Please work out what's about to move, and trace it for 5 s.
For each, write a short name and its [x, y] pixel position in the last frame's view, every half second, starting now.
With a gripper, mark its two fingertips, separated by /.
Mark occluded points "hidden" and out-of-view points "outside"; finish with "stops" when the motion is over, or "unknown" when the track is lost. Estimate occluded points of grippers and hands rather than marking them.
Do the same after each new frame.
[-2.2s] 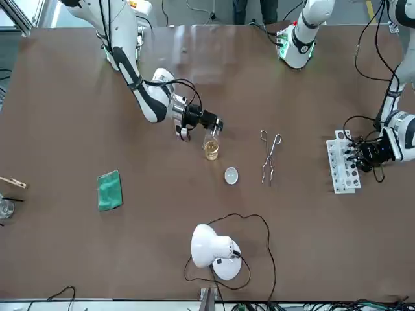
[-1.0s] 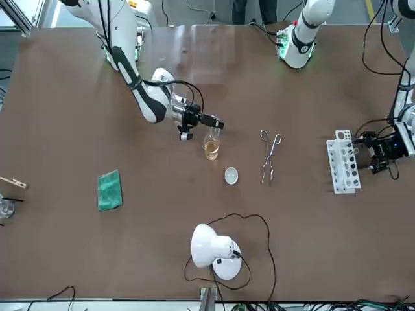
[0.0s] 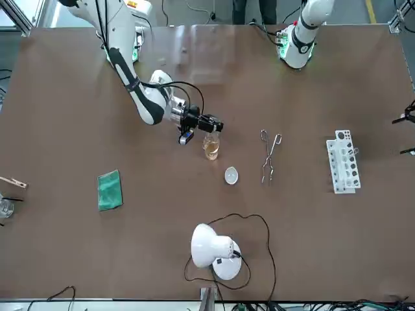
small clear glass beaker: [214, 130] [212, 130] [208, 129] [198, 130] [182, 128] [147, 129] [119, 126] [107, 128] [104, 134] stops
left gripper: [223, 124]/[220, 130] [222, 123]/[218, 129] [218, 121]/[213, 132] [207, 123]/[202, 138] [191, 124]/[188, 135] [156, 125]/[154, 136] [128, 123]/[126, 133] [117, 125]/[115, 135] [115, 131]/[113, 142] stops
right gripper: [392, 122]/[400, 153] [373, 136]/[385, 167] [349, 144]/[370, 173] [348, 141]/[379, 155] [355, 135]/[387, 139] [355, 135]/[387, 138] [353, 137]/[385, 139] [352, 138]/[384, 140] [353, 139]/[384, 140] [351, 138]/[382, 139] [345, 133]/[376, 135]

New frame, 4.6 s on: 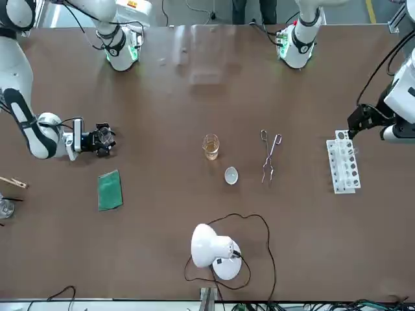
left gripper: [115, 133]/[115, 144] [115, 135]/[114, 144] [116, 135]/[116, 144] [118, 133]/[117, 144] [118, 130]/[117, 146] [116, 126]/[117, 148] [114, 123]/[116, 145] [111, 122]/[113, 143] [107, 119]/[109, 142] [99, 116]/[102, 139] [78, 107]/[80, 137]
right gripper: [350, 138]/[382, 139] [344, 132]/[374, 134] [349, 135]/[379, 136] [351, 137]/[380, 137] [351, 137]/[380, 137] [354, 137]/[384, 137] [359, 136]/[390, 136] [364, 133]/[397, 133] [368, 130]/[400, 129] [370, 126]/[403, 126] [368, 123]/[401, 122]

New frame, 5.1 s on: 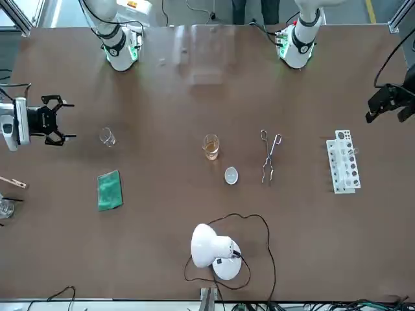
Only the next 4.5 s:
left gripper: [74, 106]/[76, 136] [84, 111]/[79, 140] [90, 110]/[76, 134] [94, 110]/[73, 122] [79, 107]/[53, 114] [74, 109]/[48, 113] [69, 113]/[43, 115] [64, 115]/[37, 115] [55, 112]/[28, 111] [45, 108]/[16, 106]
right gripper: [368, 122]/[401, 121] [368, 124]/[401, 122] [376, 125]/[408, 122] [375, 123]/[407, 120] [376, 122]/[408, 119] stops

